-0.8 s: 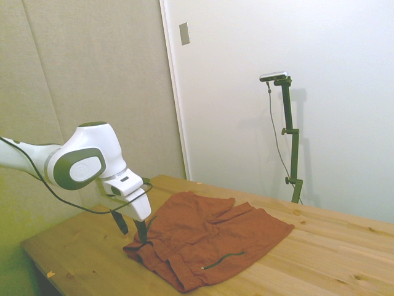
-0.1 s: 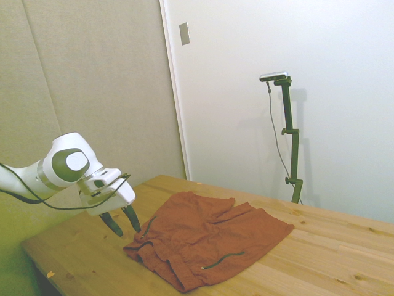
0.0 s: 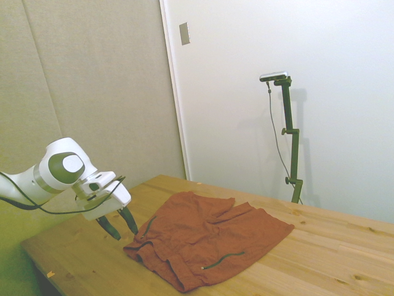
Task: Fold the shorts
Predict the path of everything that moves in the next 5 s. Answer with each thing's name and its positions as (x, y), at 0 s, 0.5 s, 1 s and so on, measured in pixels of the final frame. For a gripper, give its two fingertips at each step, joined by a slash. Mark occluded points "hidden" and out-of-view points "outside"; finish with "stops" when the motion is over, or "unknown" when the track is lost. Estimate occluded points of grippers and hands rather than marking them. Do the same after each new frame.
rust-orange shorts: (206, 239) (206, 239) (206, 239) (206, 239) (207, 239) (207, 239) (208, 240) (208, 240) (211, 242) (214, 241) (216, 239)
gripper: (137, 230)/(121, 234) (134, 240)/(118, 248) (141, 240)/(125, 248) (141, 243)/(129, 249) (138, 248)/(132, 251) (132, 246)/(132, 246) (127, 227)/(127, 227) (144, 216)/(144, 216) (162, 245)/(162, 245) (178, 276)/(178, 276) (185, 272)/(181, 269)

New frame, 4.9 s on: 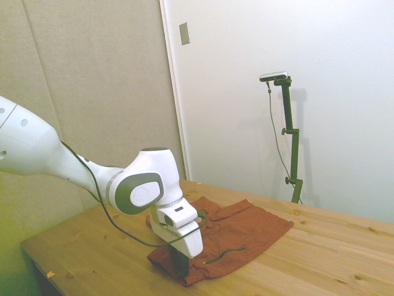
rust-orange shorts: (215, 239) (216, 238) (216, 238) (216, 238) (216, 238) (216, 238) (216, 238) (216, 238) (219, 238) (222, 238) (224, 238)
gripper: (183, 273)/(181, 271) (190, 251)/(181, 248) (167, 212)/(153, 221) (156, 210)/(142, 224) (166, 208)/(153, 220) (166, 208)/(153, 220) (162, 213)/(153, 220) (158, 218)/(155, 220) (161, 216)/(161, 216) (198, 180)/(198, 180) (237, 179)/(237, 179)

